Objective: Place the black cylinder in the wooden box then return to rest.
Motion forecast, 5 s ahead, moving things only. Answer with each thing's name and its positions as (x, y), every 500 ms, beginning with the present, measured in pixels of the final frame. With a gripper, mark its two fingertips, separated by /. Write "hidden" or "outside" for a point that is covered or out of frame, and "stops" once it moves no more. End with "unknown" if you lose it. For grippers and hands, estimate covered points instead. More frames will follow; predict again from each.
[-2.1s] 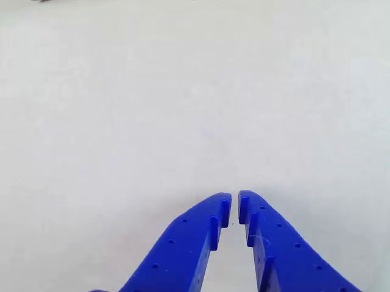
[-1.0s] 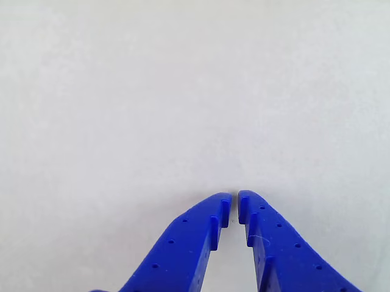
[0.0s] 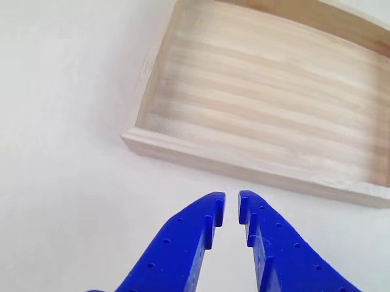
black cylinder: hidden (133, 33) (137, 70) (153, 114) (151, 138) (146, 155) (153, 175) (164, 183) (165, 189) (177, 195) (190, 201)
blue gripper: (221, 194)/(243, 192) (147, 189)/(243, 192) (122, 188)/(243, 192) (106, 190)/(243, 192) (97, 190)/(243, 192) (97, 190)/(243, 192) (97, 190)/(243, 192) (97, 190)/(243, 192) (97, 190)/(243, 192) (115, 189)/(243, 192) (132, 188)/(243, 192)

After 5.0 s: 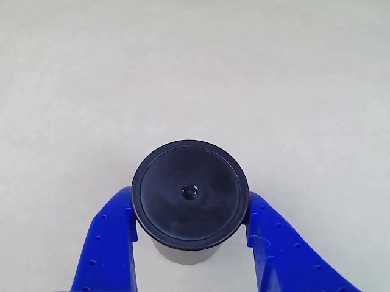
black cylinder: (190, 201) (190, 201) (190, 201) (190, 201) (190, 201) (190, 201) (190, 201) (190, 201) (189, 202) (186, 204) (168, 203)
blue gripper: (132, 188)/(243, 192) (132, 188)/(243, 192) (132, 188)/(243, 192) (132, 188)/(243, 192) (132, 188)/(243, 192) (132, 188)/(243, 192) (132, 188)/(243, 192) (132, 188)/(243, 192) (131, 188)/(243, 192) (120, 188)/(243, 192) (99, 190)/(243, 192)

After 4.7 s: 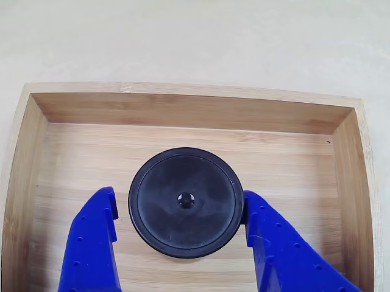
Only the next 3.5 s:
black cylinder: (186, 203) (156, 203) (172, 232) (183, 180) (183, 102) hidden hidden hidden
blue gripper: (109, 189)/(243, 192) (93, 190)/(243, 192) (93, 190)/(243, 192) (114, 189)/(243, 192) (177, 189)/(243, 192) (195, 191)/(243, 192) (213, 193)/(243, 192) (227, 195)/(243, 192)

